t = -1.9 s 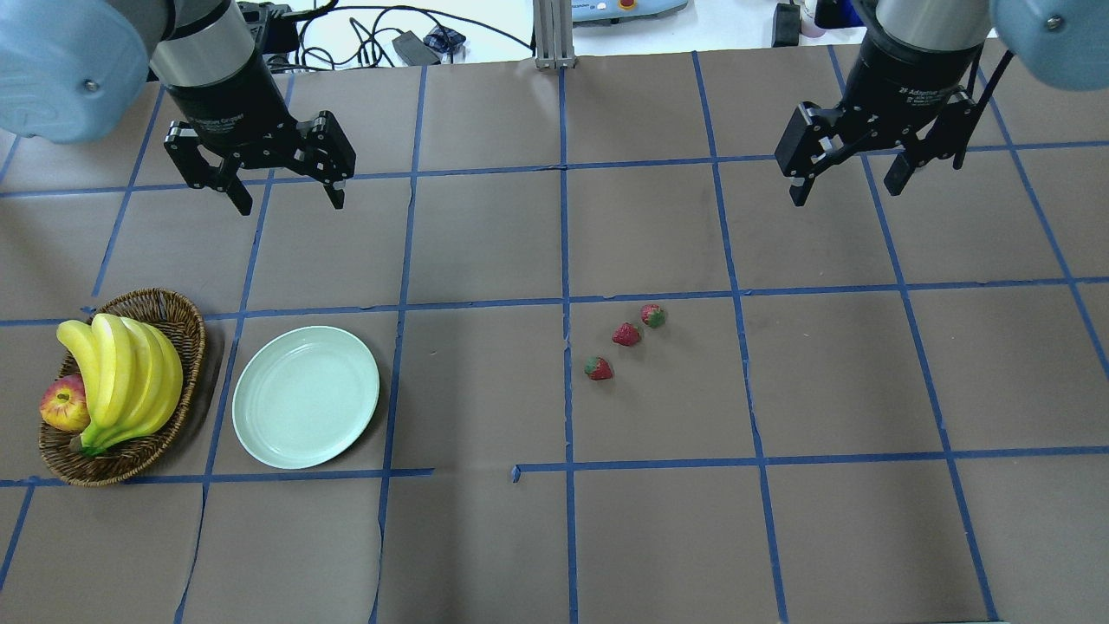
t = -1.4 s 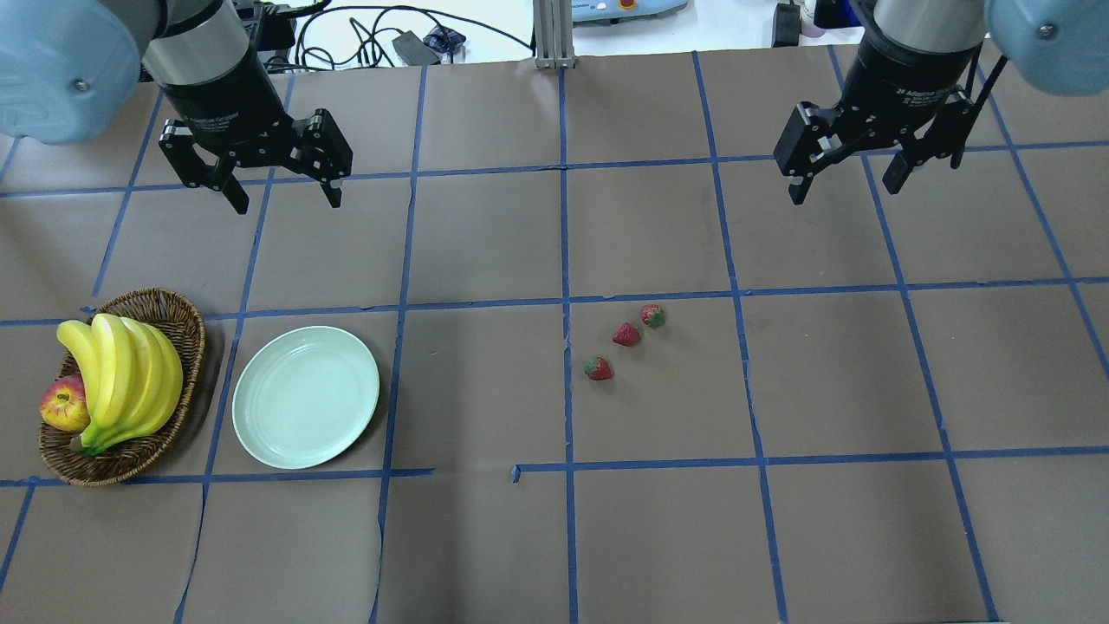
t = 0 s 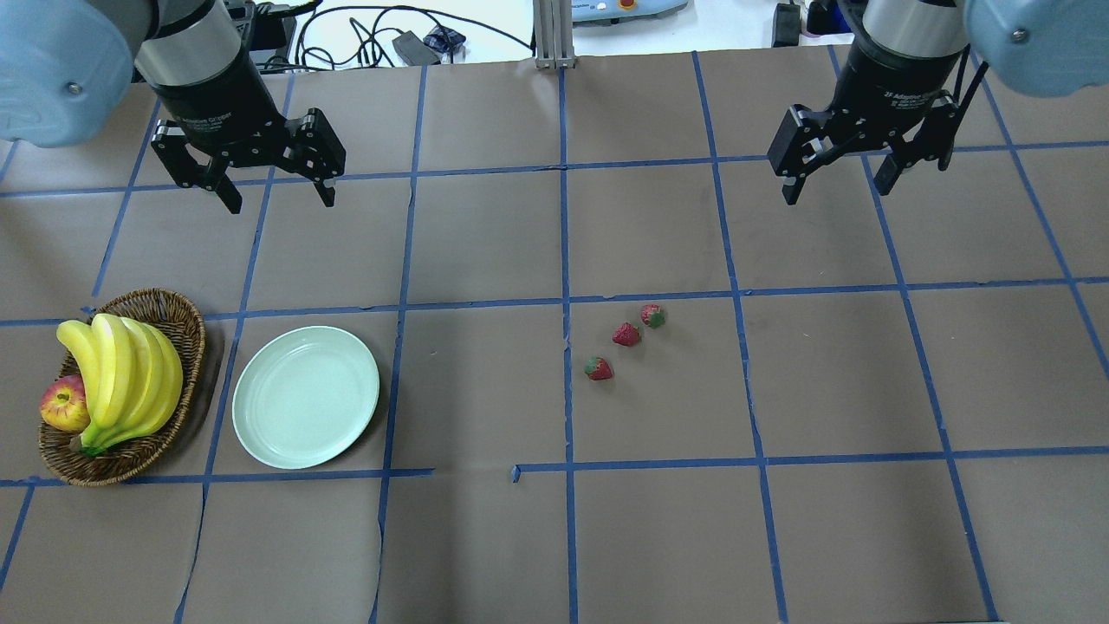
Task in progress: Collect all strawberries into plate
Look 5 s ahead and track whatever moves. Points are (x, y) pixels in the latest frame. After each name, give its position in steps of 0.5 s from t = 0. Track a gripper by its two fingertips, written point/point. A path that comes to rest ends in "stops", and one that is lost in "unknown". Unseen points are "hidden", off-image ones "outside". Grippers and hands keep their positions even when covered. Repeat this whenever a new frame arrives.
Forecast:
robot's left gripper: (243, 208)/(328, 201) (243, 214)/(329, 206) (243, 217)/(329, 209) (251, 222)/(335, 213) (252, 219)/(337, 211) (252, 210)/(335, 202) (254, 204)/(336, 197) (260, 208)/(340, 200) (274, 210)/(353, 201) (294, 234)/(369, 226) (298, 239)/(372, 230)
robot's right gripper: (790, 197)/(874, 189) (749, 207)/(826, 198) (687, 247)/(753, 234) (663, 284)/(723, 270) (645, 289)/(705, 274) (645, 286)/(705, 271) (648, 287)/(709, 272) (648, 296)/(709, 281) (648, 298)/(708, 283) (645, 311)/(703, 294) (640, 321)/(693, 304)

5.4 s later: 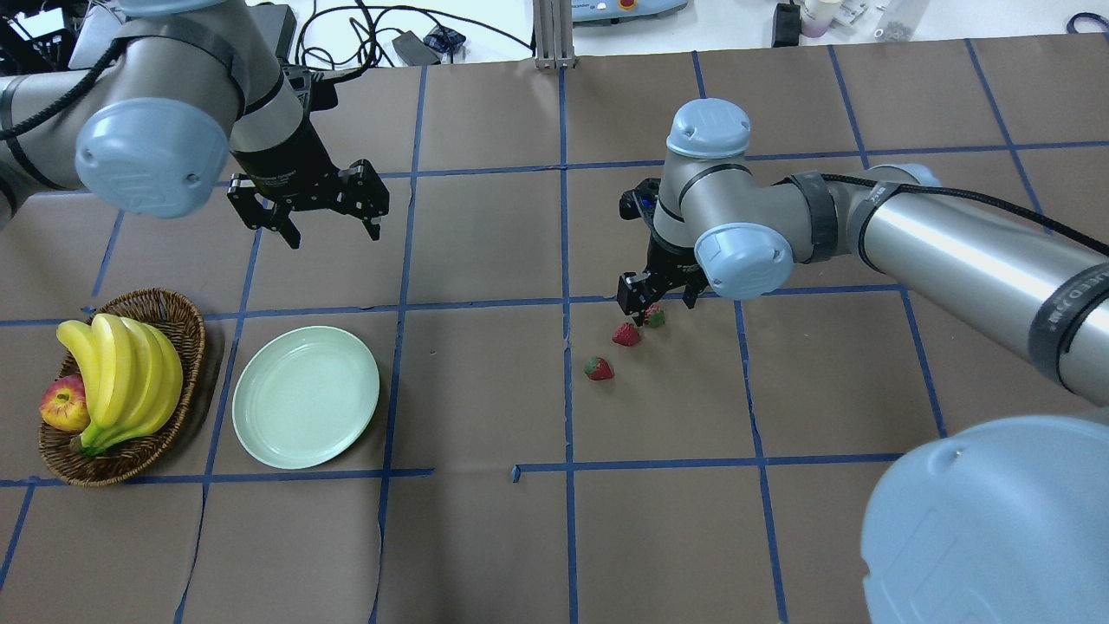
red strawberry: (653, 315) (657, 314) (650, 301) (637, 281) (598, 280) (566, 303) (542, 325) (524, 340) (515, 343) stops
robot's left gripper: (301, 243)/(374, 235) (302, 240)/(375, 232) (302, 239)/(375, 230) (302, 239)/(374, 231) (294, 237)/(367, 229) (273, 236)/(345, 224) (274, 239)/(345, 226) (275, 239)/(346, 227) (277, 238)/(348, 226) (294, 244)/(365, 234) (304, 257)/(374, 247)
robot's right gripper: (640, 319)/(688, 303) (641, 321)/(684, 307) (652, 314)/(670, 308) (651, 269)/(671, 262) (590, 288)/(611, 280) (542, 318)/(562, 310) (527, 340)/(546, 333) (510, 342)/(551, 326) (560, 327)/(617, 301) (615, 332)/(666, 302) (610, 328)/(666, 308)

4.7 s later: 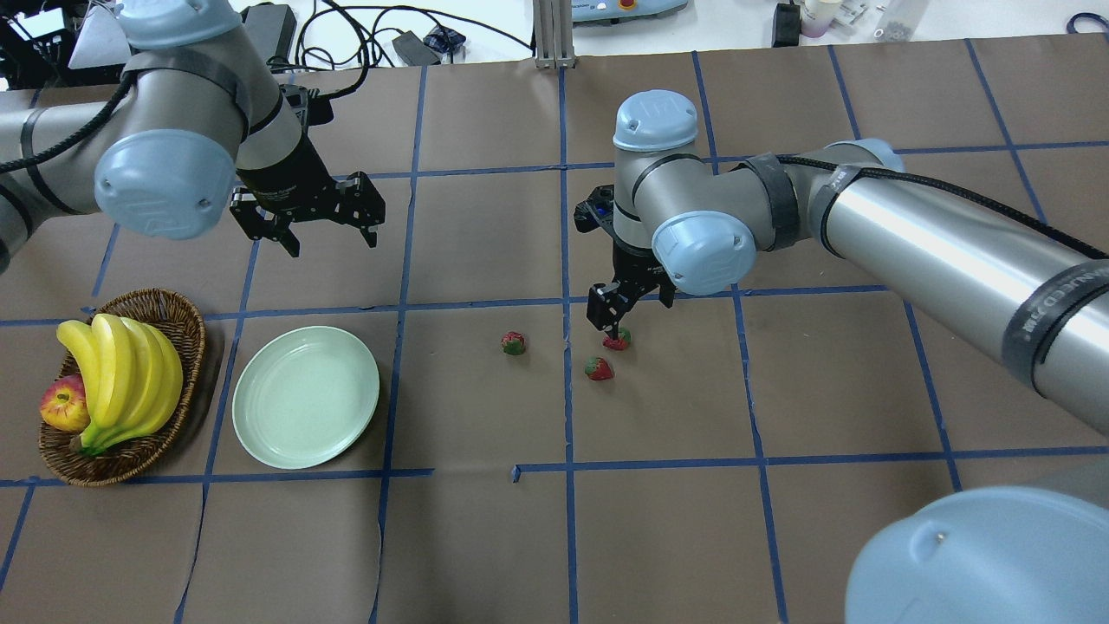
red strawberry: (617, 340) (617, 340) (617, 340) (617, 340) (617, 340) (617, 338) (617, 309) (585, 275) (533, 289) (487, 323) (472, 344)
robot's left gripper: (301, 251)/(371, 242) (305, 259)/(375, 249) (312, 266)/(381, 257) (312, 266)/(382, 257) (312, 267)/(382, 258) (313, 267)/(382, 259) (312, 266)/(382, 257) (299, 262)/(370, 252) (255, 261)/(325, 251) (251, 272)/(319, 262) (255, 275)/(322, 264)
robot's right gripper: (615, 333)/(665, 304) (607, 326)/(668, 315) (597, 325)/(658, 324) (595, 332)/(652, 332) (596, 337)/(640, 338) (605, 340)/(628, 341) (608, 313)/(632, 313) (580, 274)/(605, 274) (519, 287)/(544, 286) (473, 328)/(498, 326) (460, 352)/(485, 350)

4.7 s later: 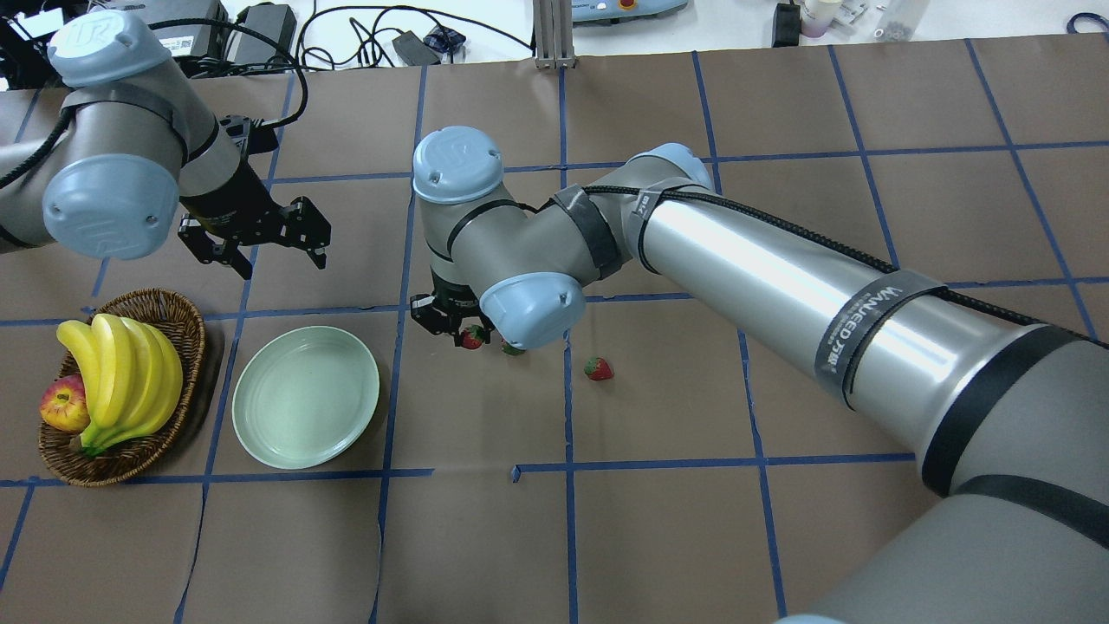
red strawberry: (598, 369) (598, 369) (598, 369) (598, 369) (598, 369) (598, 369) (598, 369) (599, 369) (597, 355) (571, 319) (543, 327)
robot's left gripper: (253, 274)/(321, 264) (255, 275)/(323, 264) (257, 275)/(324, 264) (258, 273)/(326, 264) (282, 269)/(350, 263) (308, 270)/(377, 265) (313, 272)/(381, 266) stops
robot's right gripper: (463, 340)/(488, 338) (462, 356)/(485, 353) (451, 360)/(495, 354) (451, 345)/(518, 337) (548, 337)/(612, 318) (574, 371)/(633, 351) (574, 377)/(630, 355) (580, 381)/(624, 364) (590, 372)/(611, 364) (569, 316)/(591, 309) (525, 337)/(547, 329)

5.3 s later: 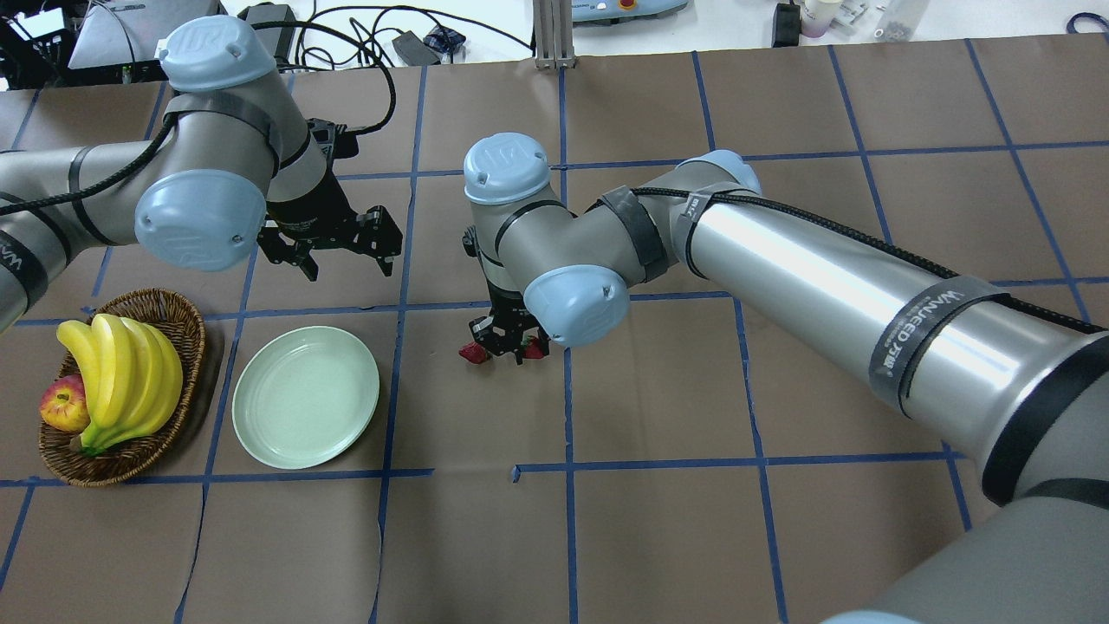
red strawberry: (532, 348) (535, 362) (538, 377) stops
robot's left gripper: (319, 276)/(387, 270) (321, 277)/(388, 272) (321, 278)/(388, 274) (319, 274)/(387, 269) (347, 274)/(416, 268) (383, 286)/(450, 284) (409, 307)/(472, 308) (419, 315)/(477, 328) (443, 325)/(496, 337) (452, 335)/(498, 348) (457, 344)/(498, 356)
robot's right gripper: (523, 358)/(545, 350) (531, 384)/(553, 375) (516, 386)/(559, 369) (523, 352)/(586, 330) (651, 288)/(723, 272) (725, 252)/(806, 232) (737, 226)/(823, 207) (741, 230)/(826, 212) (742, 244)/(825, 227) stops

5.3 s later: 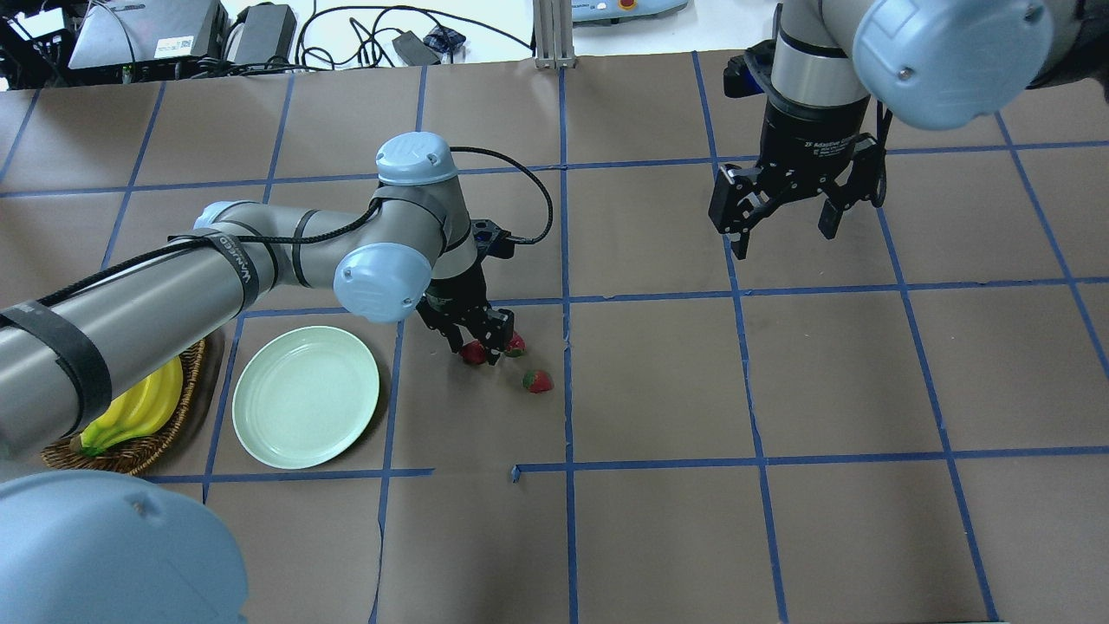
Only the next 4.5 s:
red strawberry: (475, 352) (472, 353) (449, 336) (349, 320) (276, 344) (270, 371) (276, 377) stops
robot's left gripper: (458, 347)/(495, 359) (461, 351)/(483, 359) (447, 341)/(468, 349) (346, 314)/(368, 324) (250, 353)/(272, 363) (239, 358)/(277, 373) (279, 329)/(332, 346) (380, 302)/(437, 299) (454, 302)/(505, 285) (493, 323)/(540, 301)

